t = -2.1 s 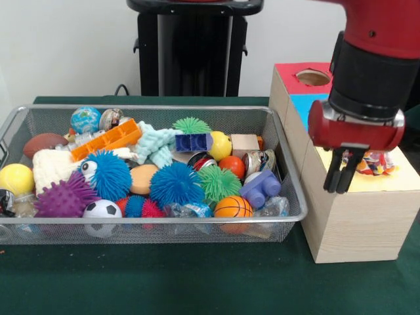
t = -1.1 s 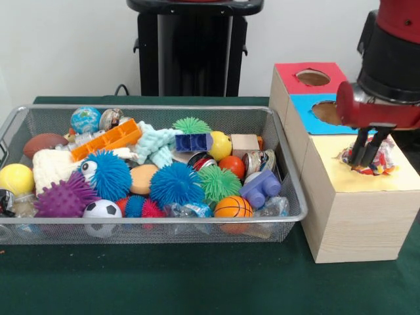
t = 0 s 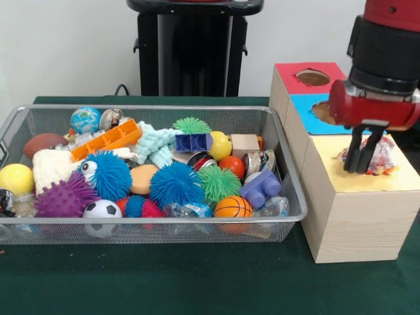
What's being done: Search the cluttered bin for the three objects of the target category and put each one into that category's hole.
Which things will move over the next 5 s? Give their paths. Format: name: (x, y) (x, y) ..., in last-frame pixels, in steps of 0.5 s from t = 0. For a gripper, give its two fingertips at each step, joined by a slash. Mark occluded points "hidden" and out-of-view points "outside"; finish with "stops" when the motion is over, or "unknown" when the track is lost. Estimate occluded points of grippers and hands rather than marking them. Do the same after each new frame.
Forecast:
multicolored polka-dot cloth: (369, 157) (369, 157) (372, 154) (372, 153) (367, 157) hidden hidden (360, 162) stops
gripper: (351, 175)/(351, 175) (345, 180)/(345, 180) (363, 160)/(363, 160) (372, 147)/(372, 147) (356, 184)/(356, 184) (339, 206)/(339, 206) (339, 206)/(339, 206) (344, 169)/(344, 169) (366, 94)/(366, 94) (369, 56)/(369, 56) (361, 33)/(361, 33)

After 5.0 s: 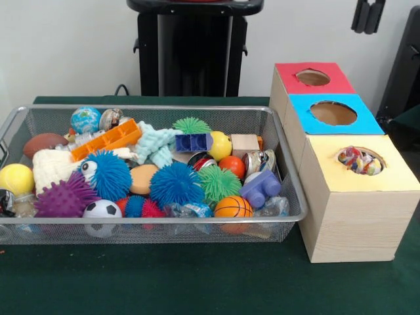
gripper: (360, 33)/(360, 33) (338, 37)/(338, 37) (332, 60)/(332, 60) (330, 67)/(330, 67) (330, 67)/(330, 67) (331, 71)/(331, 71) (341, 88)/(341, 88) (350, 111)/(350, 111) (360, 127)/(360, 127) (361, 129)/(361, 129) (366, 131)/(366, 131)

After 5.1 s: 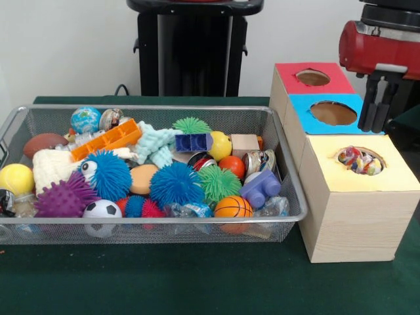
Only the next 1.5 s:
gripper: (367, 131)/(367, 131) (368, 142)/(368, 142) (359, 156)/(359, 156) (355, 166)/(355, 166)

